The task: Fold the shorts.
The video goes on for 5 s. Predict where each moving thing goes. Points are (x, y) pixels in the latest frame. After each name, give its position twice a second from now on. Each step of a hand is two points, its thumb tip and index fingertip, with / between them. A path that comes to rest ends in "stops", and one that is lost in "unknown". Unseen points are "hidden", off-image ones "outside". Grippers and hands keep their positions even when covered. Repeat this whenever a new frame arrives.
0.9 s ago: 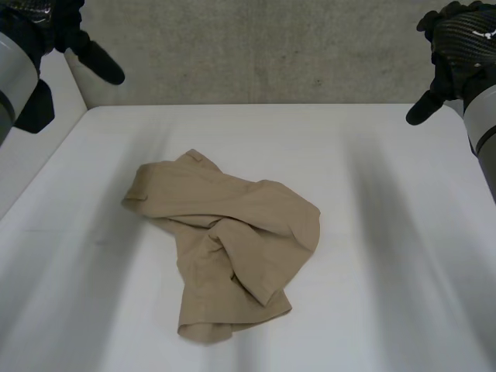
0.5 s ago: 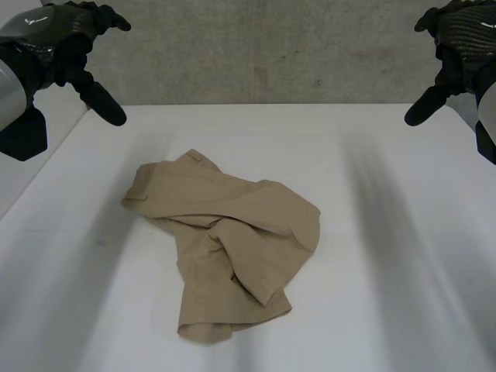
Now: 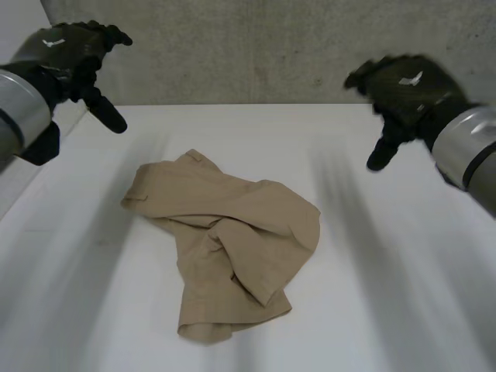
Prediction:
khaki shorts: (228, 237) (228, 237) (230, 167) (219, 173) (205, 199) (195, 219) (201, 219) (187, 203) (118, 119) (241, 203) (275, 229)
left black robot hand: (122, 129)/(129, 42) (150, 191)/(172, 136) (128, 87)/(138, 58) outside outside outside (166, 178)/(179, 116) (114, 208)/(124, 167) (74, 40)/(85, 28) (251, 238)/(299, 195) (223, 221)/(254, 155)
right black robot hand: (373, 166)/(346, 85) (288, 236)/(270, 178) (305, 91)/(295, 65) (331, 113)/(321, 79) (360, 177)/(348, 125) (382, 229)/(369, 162) (378, 235)/(363, 167) (373, 248)/(356, 182) (376, 244)/(360, 178) (394, 226)/(379, 158) (396, 218)/(372, 142)

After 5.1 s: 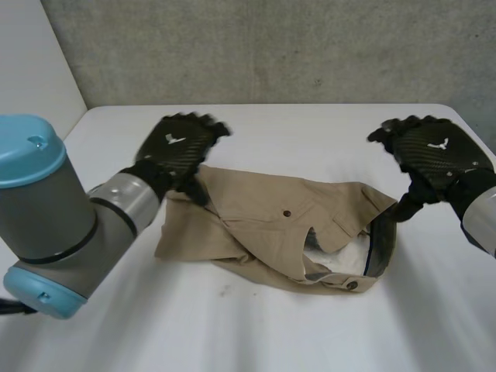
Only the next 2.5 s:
khaki shorts: (275, 229) (279, 218) (283, 206) (285, 192) (275, 167) (265, 141)
left black robot hand: (205, 202)/(229, 133) (190, 199)/(208, 147) (175, 196)/(187, 162) (159, 181)/(166, 162) (143, 118)/(146, 99) (126, 55)/(127, 36)
right black robot hand: (396, 217)/(369, 139) (389, 202)/(366, 140) (382, 187)/(363, 142) (379, 166)/(364, 135) (390, 124)/(378, 93) (402, 82)/(392, 51)

